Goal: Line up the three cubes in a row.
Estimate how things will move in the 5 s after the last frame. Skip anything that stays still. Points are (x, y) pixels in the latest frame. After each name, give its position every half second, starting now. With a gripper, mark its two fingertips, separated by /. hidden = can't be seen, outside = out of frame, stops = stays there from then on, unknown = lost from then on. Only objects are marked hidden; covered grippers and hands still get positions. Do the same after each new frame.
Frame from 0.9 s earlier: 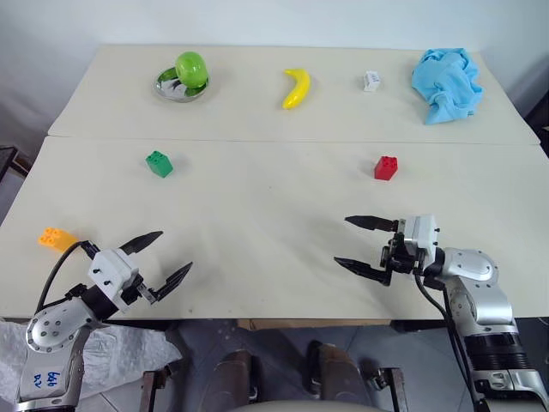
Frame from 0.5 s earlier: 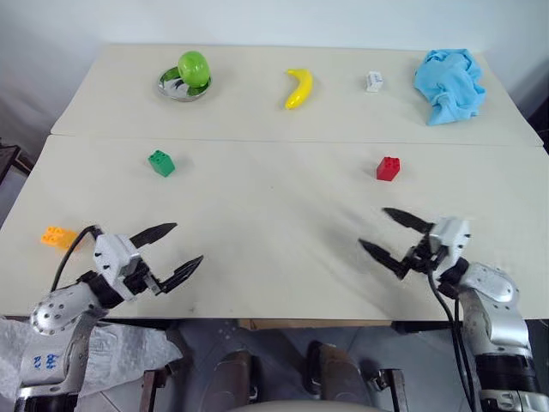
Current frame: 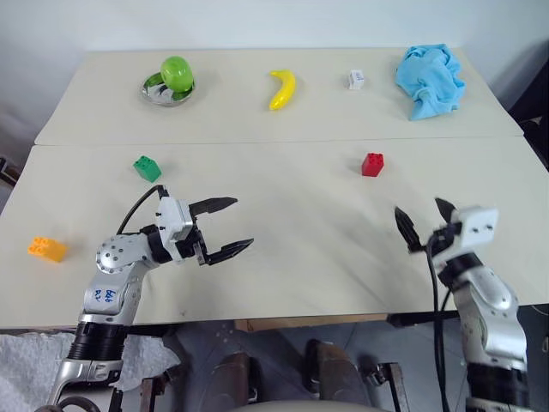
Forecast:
red toy brick: (372, 165) (380, 166) (354, 184) (327, 202) (305, 218) (309, 218) (313, 219) (311, 219) (311, 220) (311, 220) (306, 218)
green toy brick: (147, 168) (151, 167) (151, 167) (151, 167) (151, 167) (158, 164) (164, 162) (159, 163) (160, 165) (190, 167) (256, 215)
orange toy brick: (47, 249) (50, 246) (49, 247) (49, 247) (49, 247) (57, 241) (63, 236) (58, 239) (55, 240) (57, 239) (52, 241)
left gripper: (238, 200)/(254, 239) (249, 211)/(262, 251) (236, 217)/(253, 255) (224, 223)/(244, 259) (213, 229)/(235, 263) (143, 239)/(178, 254) (93, 211)/(139, 215) (126, 169)/(160, 176) (148, 160)/(173, 166) (180, 165)/(197, 172) (252, 204)/(258, 223)
right gripper: (435, 197)/(395, 206) (383, 154)/(365, 161) (355, 172)/(342, 184) (326, 190)/(319, 207) (302, 206)/(298, 227) (323, 200)/(317, 229) (336, 195)/(328, 233) (334, 191)/(322, 229) (333, 188)/(319, 227) (336, 197)/(322, 234) (376, 215)/(362, 253)

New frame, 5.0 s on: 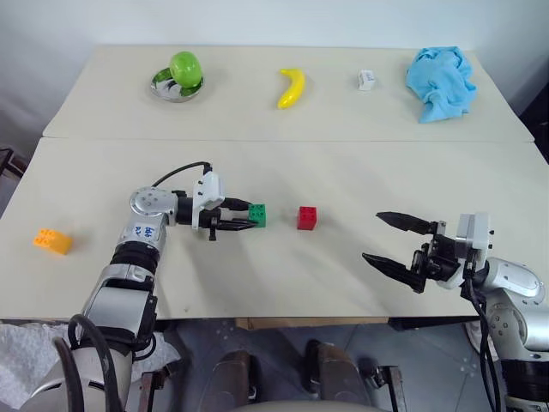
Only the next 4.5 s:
orange toy brick: (52, 241) (59, 236) (60, 236) (62, 235) (61, 238) (53, 247) (85, 242) (170, 222) (201, 215) (201, 215)
left gripper: (252, 204)/(258, 223) (255, 200)/(256, 229) (190, 201)/(210, 234) (54, 279)/(83, 281) (9, 290)/(50, 284) (31, 264)/(65, 259) (76, 243)/(102, 244) (166, 215)/(180, 231) (201, 202)/(209, 228) (202, 198)/(207, 228)
right gripper: (376, 215)/(362, 253) (370, 222)/(355, 262) (348, 212)/(340, 253) (327, 206)/(323, 251) (320, 205)/(315, 251) (324, 208)/(317, 252) (331, 210)/(322, 254) (344, 214)/(335, 258) (351, 216)/(340, 259) (352, 214)/(339, 257)

